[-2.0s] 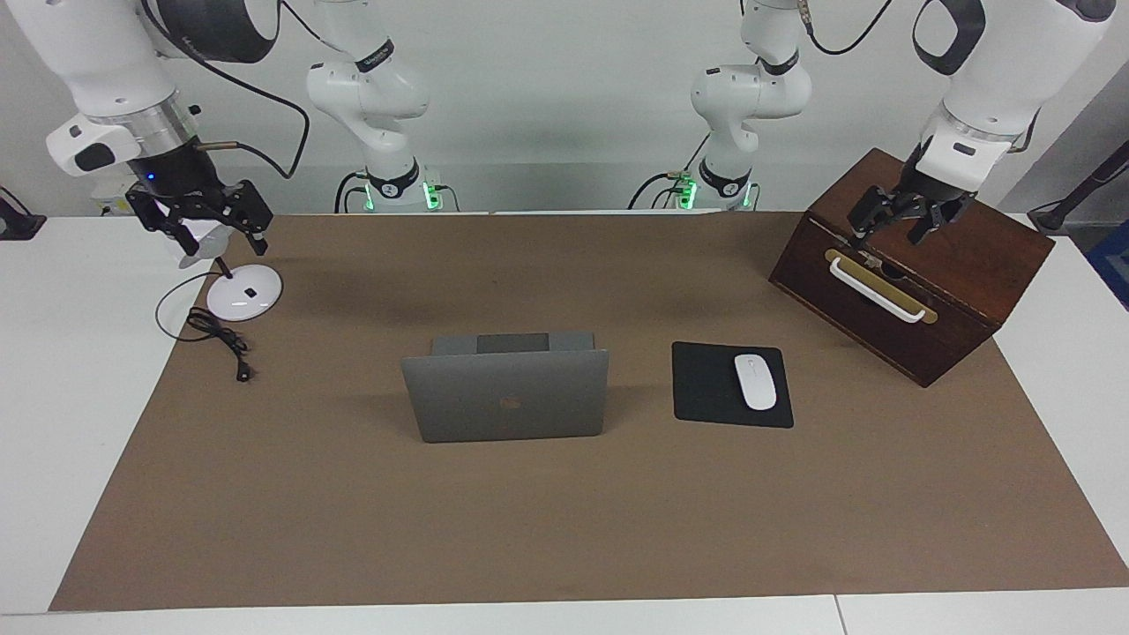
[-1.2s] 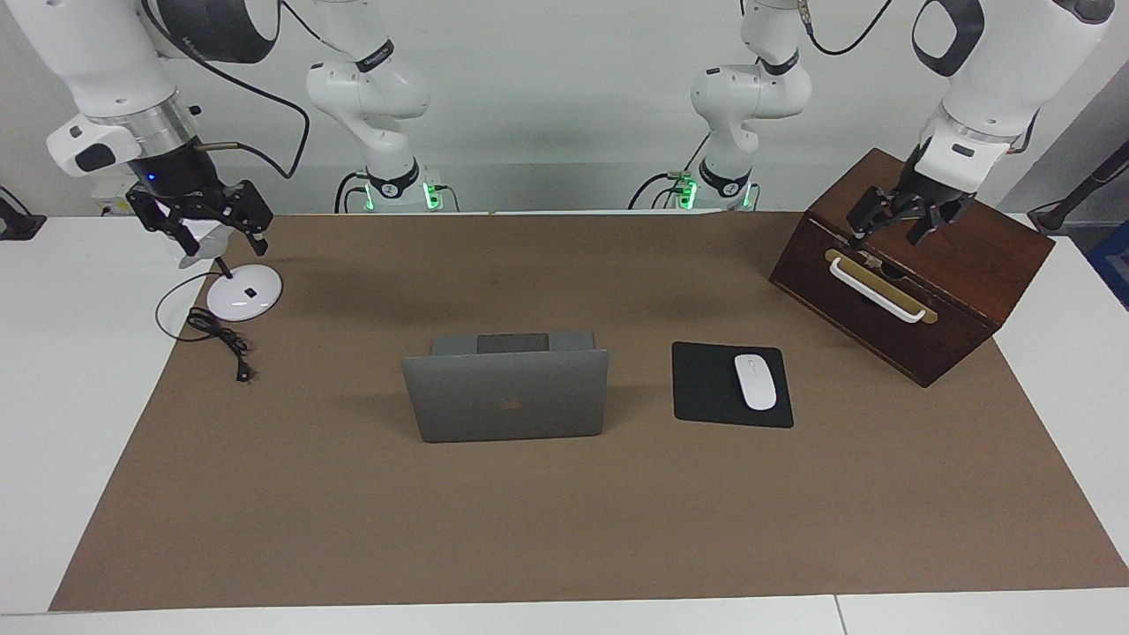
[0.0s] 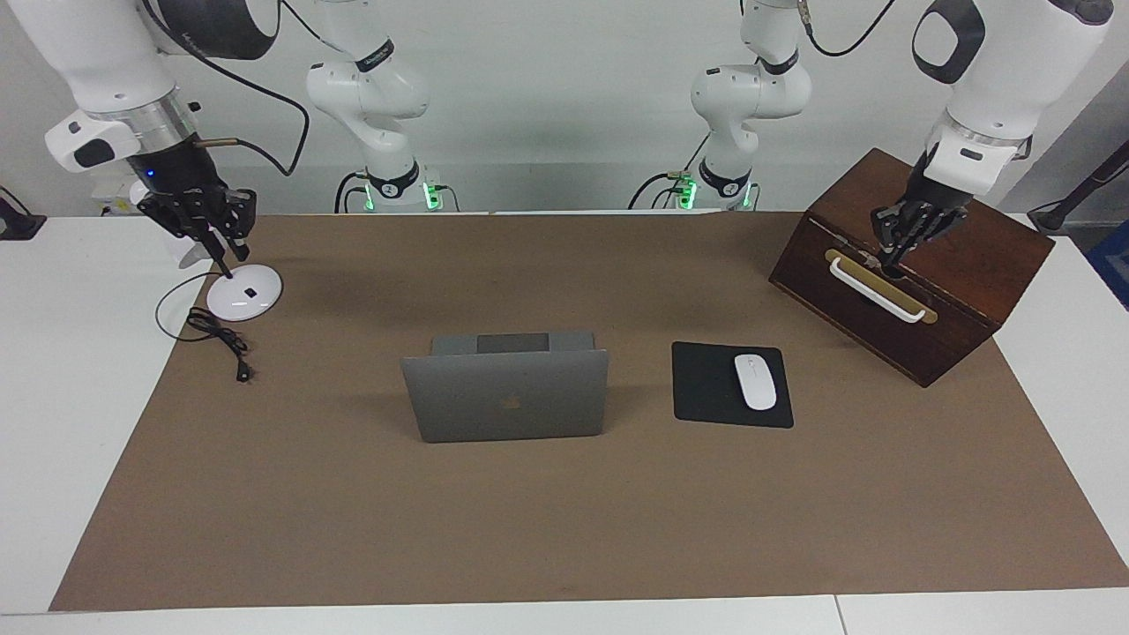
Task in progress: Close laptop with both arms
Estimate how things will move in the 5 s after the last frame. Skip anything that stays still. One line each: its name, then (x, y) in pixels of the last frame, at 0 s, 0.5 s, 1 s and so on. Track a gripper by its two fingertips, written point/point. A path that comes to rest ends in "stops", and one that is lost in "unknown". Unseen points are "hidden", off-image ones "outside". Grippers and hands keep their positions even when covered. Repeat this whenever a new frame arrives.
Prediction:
robot's left gripper: (884, 260)/(896, 259) (905, 267)/(905, 267) (915, 282)/(915, 282) (860, 308)/(861, 308) (754, 301)/(754, 301) (685, 292)/(685, 292) (631, 305)/(631, 305) (611, 321)/(612, 322) (607, 333)/(607, 333) (594, 343)/(594, 343) (589, 349)/(589, 350)
robot's right gripper: (219, 258)/(247, 257) (211, 276)/(212, 276) (247, 329)/(247, 329) (373, 327)/(373, 327) (461, 303)/(462, 303) (486, 315)/(487, 315) (480, 345)/(481, 345) (472, 370)/(472, 370) (486, 389)/(487, 389) (524, 386)/(524, 385) (518, 384)/(518, 384)

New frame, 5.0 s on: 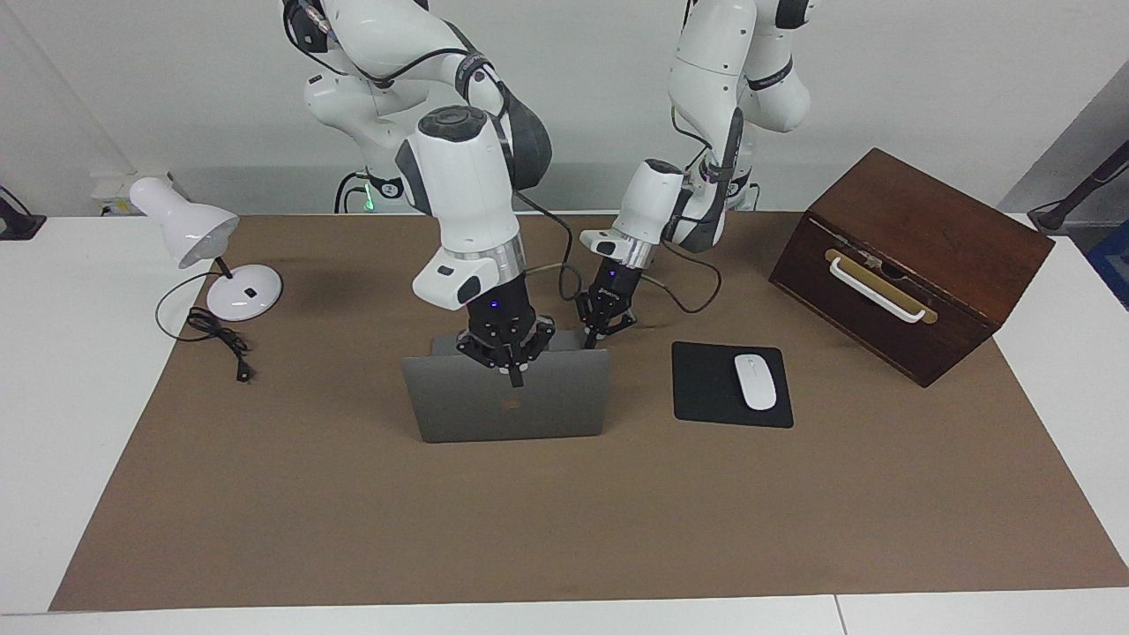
robot's right gripper: (517, 384)/(517, 384) (499, 386)/(500, 386) (491, 382)/(491, 382) (484, 377)/(484, 377) (483, 372)/(484, 372) (488, 359)/(488, 359) (492, 354)/(493, 354) stops

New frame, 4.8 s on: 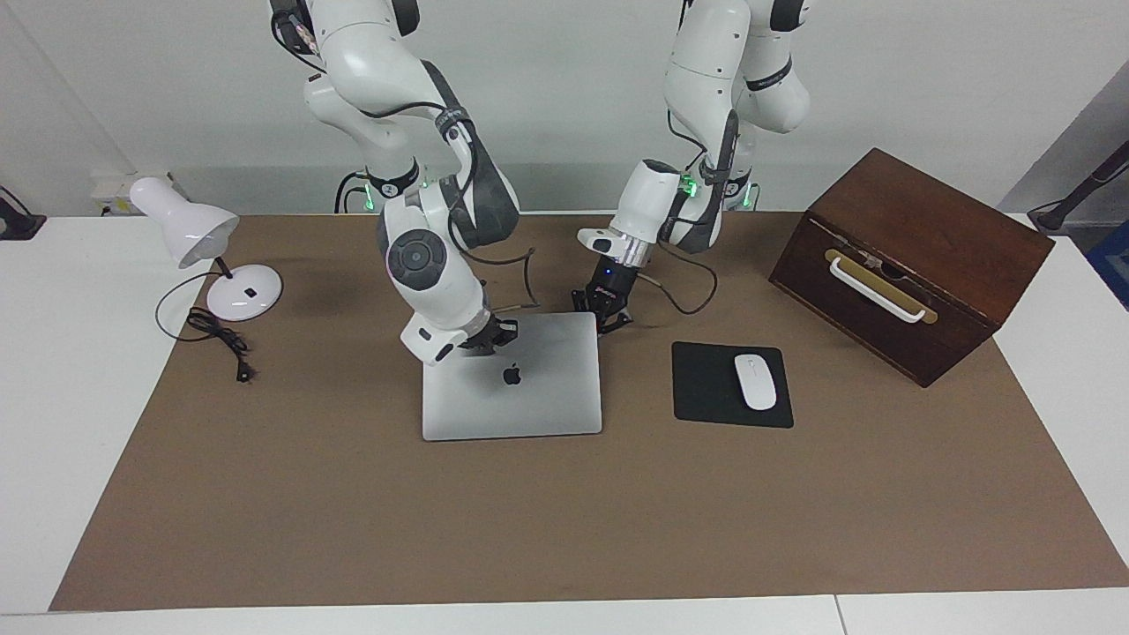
robot's left gripper: (585, 348)/(585, 349) (585, 348)/(585, 349) (585, 348)/(585, 349) (585, 348)/(585, 349) (585, 348)/(585, 349) (585, 349)/(586, 349) (584, 344)/(584, 345) (589, 325)/(589, 325) (609, 302)/(610, 302) (663, 267)/(663, 267) (723, 247)/(723, 247)
robot's right gripper: (492, 350)/(493, 350) (494, 355)/(494, 355) (495, 355)/(495, 355) (492, 349)/(492, 349) (441, 350)/(442, 350) (366, 326)/(366, 326) (318, 286)/(319, 286) (254, 261)/(276, 261) (204, 240)/(274, 242) (191, 240)/(261, 243) (218, 242)/(284, 242)

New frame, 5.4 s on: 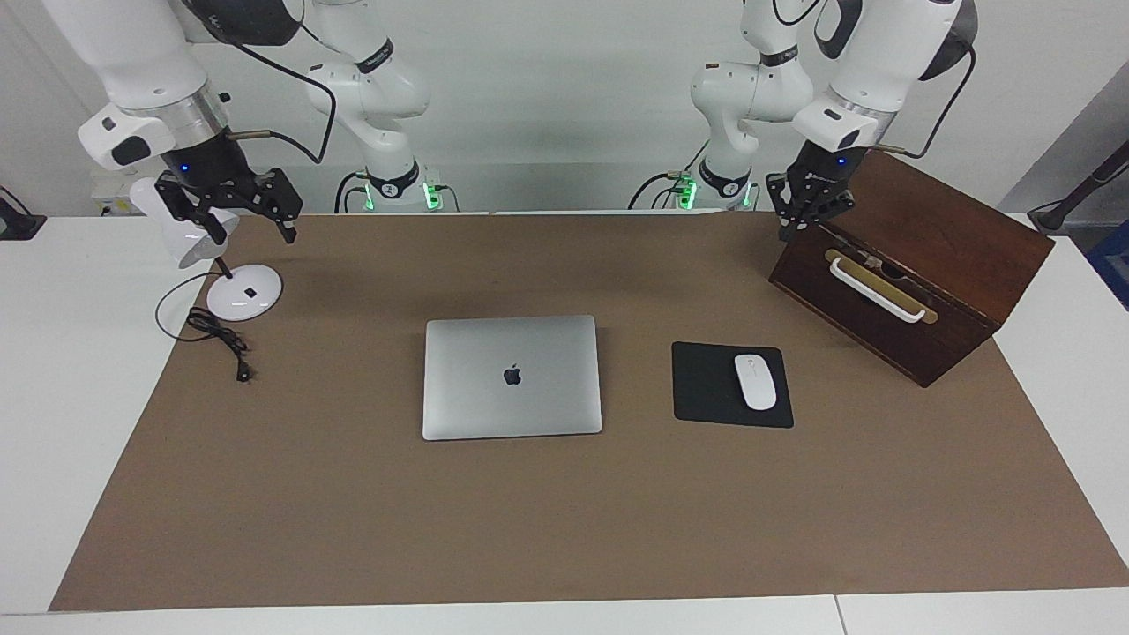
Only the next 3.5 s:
robot's left gripper: (786, 237)/(786, 237) (835, 232)/(843, 232) (850, 226)/(902, 228) (858, 225)/(913, 225) (880, 226)/(938, 224) (882, 247)/(940, 245) (880, 260)/(937, 257) (877, 260)/(934, 257)

